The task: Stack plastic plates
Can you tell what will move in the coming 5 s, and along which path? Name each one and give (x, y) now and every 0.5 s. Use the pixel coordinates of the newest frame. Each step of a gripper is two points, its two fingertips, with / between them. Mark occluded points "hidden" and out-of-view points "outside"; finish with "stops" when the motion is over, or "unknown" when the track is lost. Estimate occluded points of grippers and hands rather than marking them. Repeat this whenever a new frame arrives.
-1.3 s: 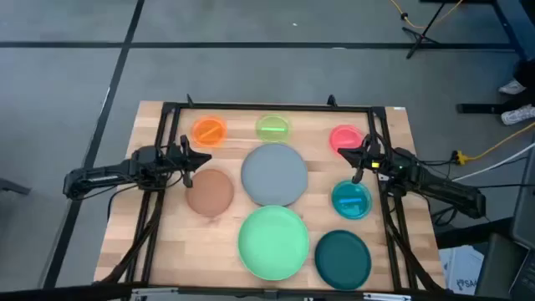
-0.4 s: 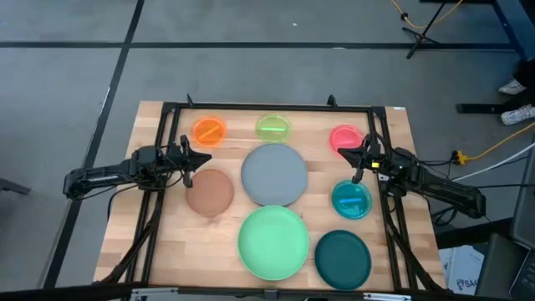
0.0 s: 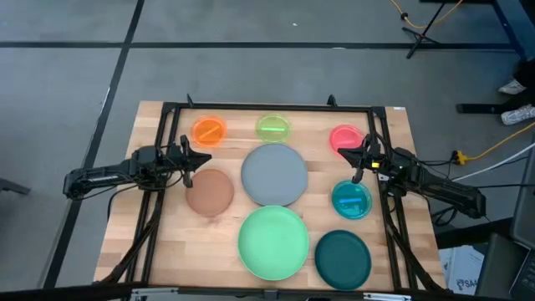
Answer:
robot's right gripper: (338, 150)/(338, 150) (339, 147)/(340, 147) (338, 150)/(339, 150) (336, 146)/(336, 146) (313, 147)/(313, 147) (291, 175)/(291, 175) (290, 205)/(291, 201) (295, 218)/(299, 211) (292, 217)/(294, 213) (292, 215)/(293, 215) (285, 215)/(285, 215)

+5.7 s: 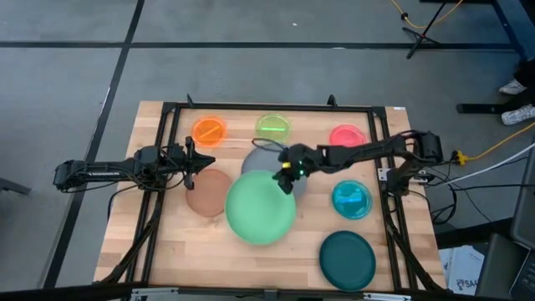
large mint green plate: (260, 207) (271, 178) (276, 176) stops
robot's right gripper: (273, 176)/(273, 176) (286, 152)/(287, 152) (291, 151)/(291, 151) (289, 152)/(290, 152) (289, 151)/(291, 149) (295, 157)/(299, 151) (301, 196)/(303, 188) (313, 219)/(315, 210) (332, 230)/(335, 222) (353, 238)/(359, 232) (358, 244)/(363, 237)

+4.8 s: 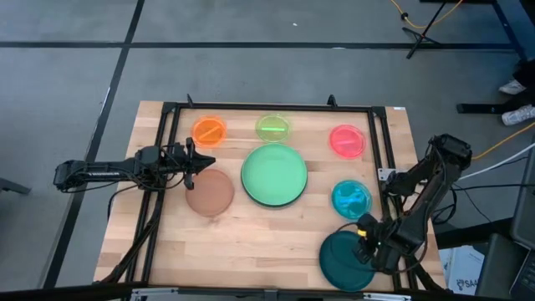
dark teal plate: (347, 261) (347, 261) (346, 261) (341, 260) (330, 256) (312, 246) (294, 236) (282, 223) (279, 205) (275, 187) (273, 176)
robot's right gripper: (358, 244)/(364, 238) (356, 241)/(361, 234) (353, 242)/(357, 237) (354, 239)/(354, 239) (346, 236)/(346, 236) (333, 231)/(333, 231) (311, 218)/(311, 218) (291, 197)/(291, 197) (288, 168)/(288, 168) (290, 159)/(290, 159) (289, 161)/(293, 158)

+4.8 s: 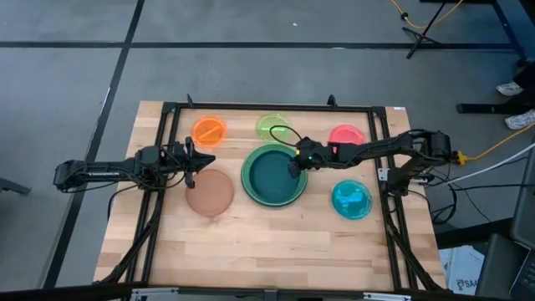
terracotta brown plate: (210, 192) (210, 192) (210, 192) (210, 192) (210, 192) (210, 192) (211, 193) (216, 195) (222, 198) (235, 194) (258, 180)
robot's left gripper: (215, 158)/(215, 158) (215, 156)/(215, 157) (215, 157)/(216, 164) (217, 161)/(219, 169) (214, 166)/(216, 174) (213, 167)/(214, 174) (212, 170)/(213, 176) (214, 173)/(214, 173) (215, 180)/(215, 180) (230, 171)/(230, 172) (253, 156)/(253, 156)
robot's right gripper: (291, 160)/(292, 159) (286, 169)/(289, 164) (275, 199)/(276, 193) (274, 198)/(276, 191) (274, 198)/(276, 191) (275, 198)/(277, 192) (275, 198)/(277, 192) (275, 198)/(277, 192) (275, 198)/(277, 192) (280, 195)/(282, 189) (284, 189)/(287, 183)

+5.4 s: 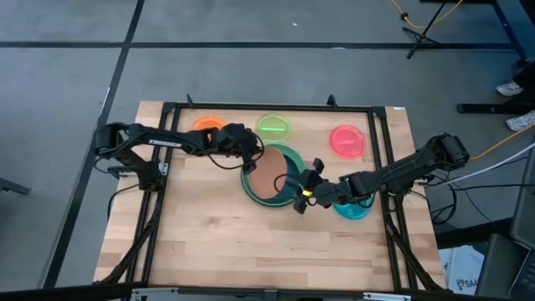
small translucent orange plate: (209, 131) (209, 131) (209, 131) (209, 131) (209, 131) (209, 131) (209, 131) (209, 131) (209, 131) (210, 129) (226, 140)
robot's left gripper: (262, 151)/(262, 151) (262, 151)/(262, 152) (261, 153)/(262, 154) (260, 152)/(261, 156) (243, 149)/(244, 153) (228, 151)/(229, 156) (221, 148)/(224, 154) (216, 141)/(219, 147) (216, 143)/(218, 149) (218, 145)/(218, 146) (228, 143)/(228, 143)
robot's right gripper: (285, 180)/(288, 174) (294, 172)/(298, 166) (299, 168)/(303, 163) (299, 169)/(303, 163) (296, 172)/(300, 166) (294, 173)/(298, 167) stops

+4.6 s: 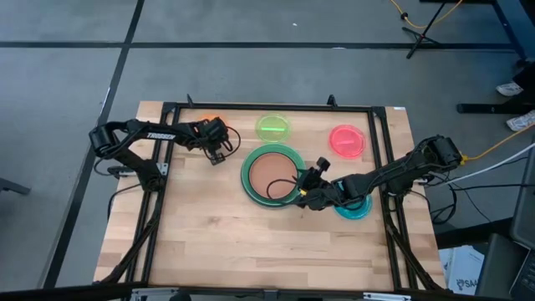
small translucent orange plate: (211, 129) (230, 142) (249, 156) (268, 170) (274, 173) stops
robot's left gripper: (219, 145)/(219, 145) (232, 144)/(232, 144) (250, 165)/(250, 165) (261, 182)/(261, 182) (265, 186)/(265, 186) (266, 182)/(266, 186) (263, 186)/(262, 193) (246, 181)/(245, 188) stops
robot's right gripper: (293, 175)/(296, 170) (293, 176)/(296, 171) (293, 176)/(296, 171) (293, 176)/(296, 171) (292, 176)/(295, 171) (290, 177)/(295, 170) (290, 179)/(297, 168) (307, 160)/(314, 151) (324, 150)/(330, 144) (330, 148)/(335, 144) (332, 146)/(334, 145)

